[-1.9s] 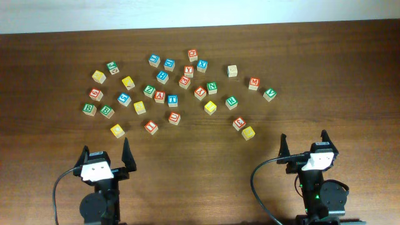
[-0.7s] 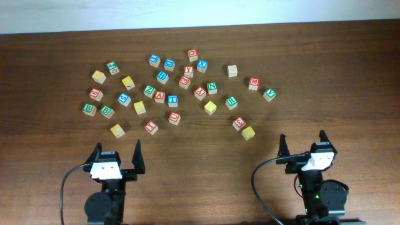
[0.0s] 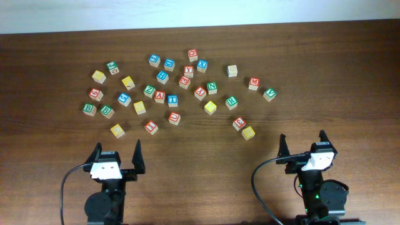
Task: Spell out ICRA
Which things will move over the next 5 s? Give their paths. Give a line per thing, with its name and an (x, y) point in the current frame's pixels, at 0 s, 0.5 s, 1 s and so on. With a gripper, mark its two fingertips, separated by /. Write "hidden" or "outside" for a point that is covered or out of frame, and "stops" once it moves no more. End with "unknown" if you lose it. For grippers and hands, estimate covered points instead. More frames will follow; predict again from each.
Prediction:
robot's left gripper: (100, 144)/(134, 141) (118, 138)/(151, 145) (126, 146)/(163, 180) (156, 111)/(177, 142) (141, 119)/(168, 122) (132, 126)/(160, 113) (134, 138)/(157, 120) (140, 133)/(154, 125) (145, 134)/(156, 127) stops

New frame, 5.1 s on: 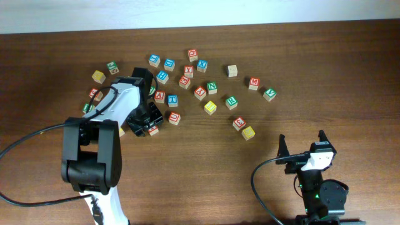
red letter I block: (152, 129) (155, 127) (158, 124) hidden hidden hidden hidden hidden (186, 151) stops
robot's left gripper: (144, 135)/(157, 127) (145, 135)/(151, 131) (144, 118)/(151, 114) (184, 160)/(191, 158) (188, 152)/(196, 151) (185, 157)/(192, 156) (181, 154)/(188, 154) (171, 154)/(199, 155) (131, 115)/(163, 104) (61, 142)/(86, 117) (73, 151)/(98, 127)

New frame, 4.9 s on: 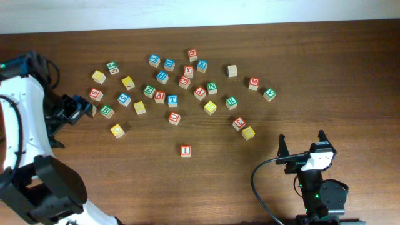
robot's left gripper: (65, 145)/(90, 120) (88, 147)/(112, 124) (67, 152)/(94, 124) (67, 153)/(94, 125) (67, 148)/(93, 120) (94, 133)/(122, 115) (106, 138)/(130, 124) (109, 134)/(123, 126) (111, 133)/(123, 126) (113, 135)/(124, 129) (115, 135)/(125, 129)
robot's right gripper: (282, 136)/(314, 133) (281, 136)/(314, 133) (283, 135)/(316, 133) (259, 148)/(282, 135) (273, 137)/(300, 134) stops

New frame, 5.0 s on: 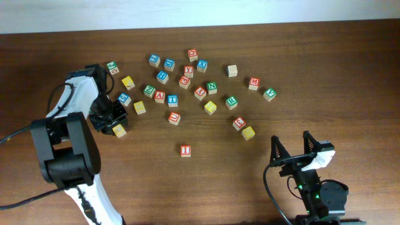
yellow letter block: (119, 131) (119, 131) (118, 131) (116, 128) (126, 111) (206, 133) (207, 140) (208, 148) (209, 155) hidden hidden
robot's left gripper: (115, 135)/(125, 129) (112, 138)/(124, 131) (115, 138)/(123, 134) (114, 132)/(120, 129) (124, 115)/(129, 111) (200, 130)/(208, 130) (202, 150)/(215, 150) (203, 149)/(228, 154) (198, 154)/(224, 155) (205, 158)/(226, 156) (204, 158)/(224, 157)

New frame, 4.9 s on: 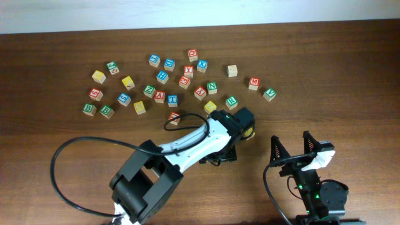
robot's left gripper: (205, 158)/(224, 157) (205, 153)/(220, 152) (209, 152)/(217, 152) (209, 138)/(217, 139) (207, 144)/(224, 148) (207, 151)/(220, 155) (210, 150)/(219, 153) (207, 140)/(213, 142) (187, 111)/(192, 113) (181, 126)/(187, 128) (182, 126)/(187, 128)

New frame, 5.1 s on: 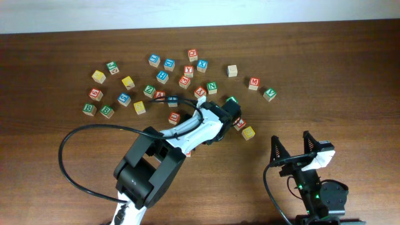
robot's left gripper: (177, 127)/(182, 129) (138, 128)/(145, 129) (133, 122)/(160, 121) (122, 146)/(146, 134) (125, 136)/(151, 134) (120, 134)/(141, 136) (129, 141)/(144, 145) (132, 144)/(140, 146) (131, 144)/(142, 145) (131, 141)/(141, 141) (132, 154)/(137, 154)

